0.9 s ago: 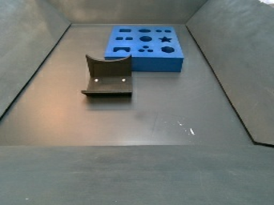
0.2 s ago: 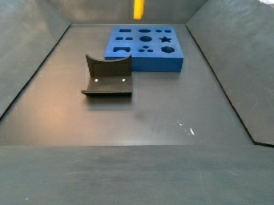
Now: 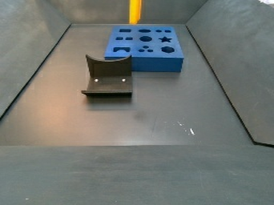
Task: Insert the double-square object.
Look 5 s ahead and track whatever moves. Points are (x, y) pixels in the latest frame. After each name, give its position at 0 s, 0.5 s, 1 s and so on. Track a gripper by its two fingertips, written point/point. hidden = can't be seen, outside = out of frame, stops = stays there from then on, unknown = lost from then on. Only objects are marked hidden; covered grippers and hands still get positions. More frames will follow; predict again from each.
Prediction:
yellow double-square peg: (135, 11) (131, 13) (130, 14) (128, 13) (126, 14) (122, 15) (121, 15) (120, 17) (121, 18) (124, 19) (124, 23)
robot gripper: outside outside outside outside outside outside outside outside (121, 3)/(121, 0) (124, 6)/(124, 3) (123, 17)/(124, 13)

